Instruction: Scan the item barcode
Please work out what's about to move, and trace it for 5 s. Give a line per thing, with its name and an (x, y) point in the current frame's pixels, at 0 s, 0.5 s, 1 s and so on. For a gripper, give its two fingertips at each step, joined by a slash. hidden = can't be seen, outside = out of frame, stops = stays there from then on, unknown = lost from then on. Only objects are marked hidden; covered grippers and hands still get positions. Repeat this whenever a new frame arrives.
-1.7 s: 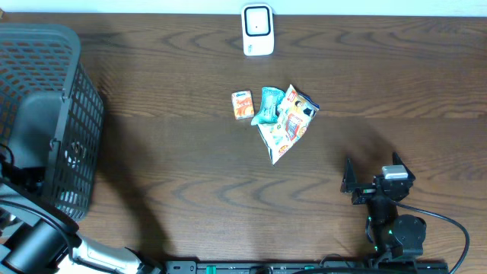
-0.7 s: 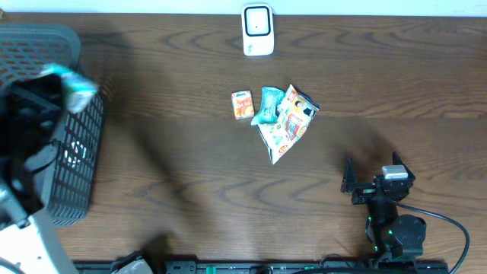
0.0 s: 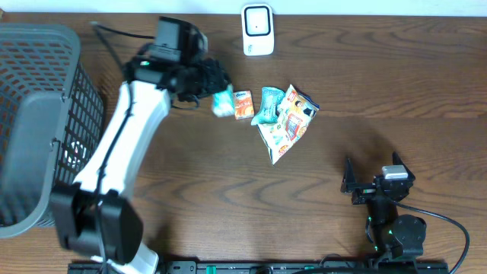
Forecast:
small teal tissue pack: (222, 100) (210, 106) (199, 112) (195, 114) stops
robot's left gripper: (211, 86)/(230, 80) (155, 67)/(181, 54) outside/(2, 68) (9, 145)/(34, 117) (37, 150)/(64, 128) (56, 159)/(82, 139) (61, 161)/(85, 143) (55, 162)/(79, 143) (46, 159)/(70, 140) (52, 159)/(80, 142) (60, 162)/(82, 152)

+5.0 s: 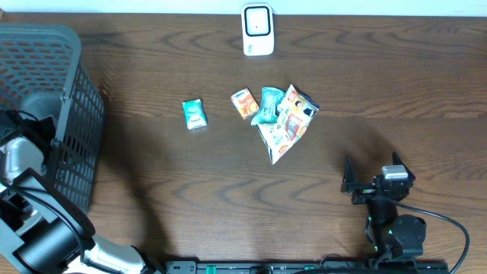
dark green packet with white ring: hidden hidden hidden (57, 35) (143, 73) (229, 111) stops
robot's left gripper: (60, 162)/(83, 152) (60, 159)/(77, 150) outside/(21, 86) (110, 37)/(129, 33) (208, 84)/(227, 80) (207, 100)/(238, 95) (140, 77)/(177, 66) (134, 79)/(172, 68) (136, 94)/(174, 82) (138, 110)/(175, 97) (138, 110)/(175, 97)

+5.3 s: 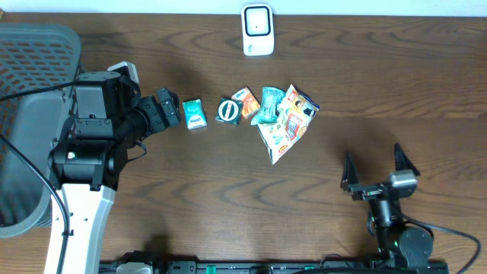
large printed snack bag: (288, 123) (288, 123) (288, 123) (288, 123) (288, 123) (288, 123) (286, 131) (285, 130) (300, 118) (317, 117) (320, 123)
robot's right gripper: (350, 150)/(395, 143) (397, 135)/(451, 125) (306, 95)/(332, 48) (271, 64)/(297, 54) (259, 93)/(292, 85) (253, 112)/(289, 115) (265, 128)/(292, 132) (284, 125)/(284, 125) (285, 101)/(285, 101) (333, 107)/(336, 110) (357, 95)/(372, 106)

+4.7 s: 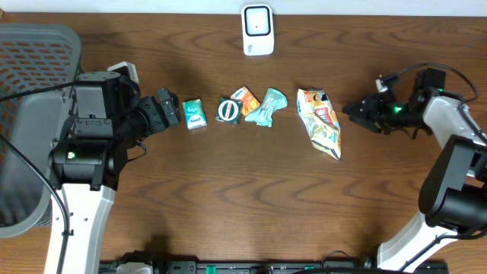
large printed snack bag: (320, 123) (320, 123) (320, 123) (320, 123) (324, 117) (327, 112) (348, 114) (358, 125) (357, 125) (357, 126) (364, 126)
robot's right gripper: (345, 110)/(351, 116) (335, 94)/(360, 102) (284, 98)/(321, 90) (290, 115)/(323, 105) (317, 104)/(317, 104) (315, 89)/(315, 89) (339, 106)/(342, 109) (380, 91)/(396, 99) (353, 100)/(353, 100) (348, 125)/(348, 125) (376, 121)/(378, 121)

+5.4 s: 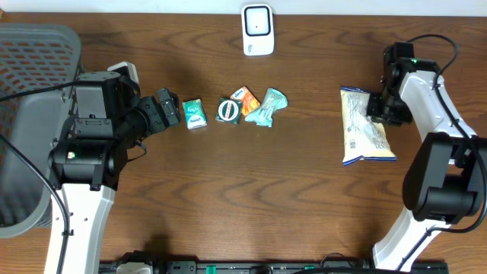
large printed snack bag: (364, 126) (360, 126) (330, 126) (330, 126) (333, 130) (334, 132) (336, 134) (336, 134) (333, 131) (331, 129) (330, 128)
robot's right gripper: (382, 120)/(390, 122) (371, 127)/(374, 128) (332, 115)/(335, 116) (336, 97)/(336, 97) (324, 126)/(324, 126) (347, 127)/(348, 127) (344, 151)/(344, 151) (341, 104)/(341, 104) (318, 109)/(319, 109) (312, 87)/(312, 87) (322, 119)/(322, 119)

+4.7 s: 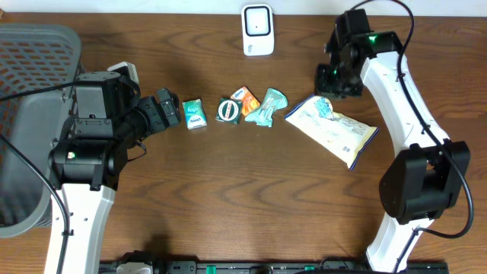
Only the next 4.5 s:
large printed snack bag: (331, 129) (330, 127) (322, 126) (314, 126) (315, 125) (314, 125) (314, 126) (313, 126) (320, 126) (325, 126)
robot's right gripper: (323, 97)/(323, 97) (317, 121)/(318, 121) (296, 104)/(297, 104) (325, 119)/(330, 119) (349, 127)/(354, 128) (307, 106)/(311, 106) (294, 123)/(297, 123) (319, 99)/(326, 99) (322, 115)/(329, 115) (328, 103)/(338, 103)

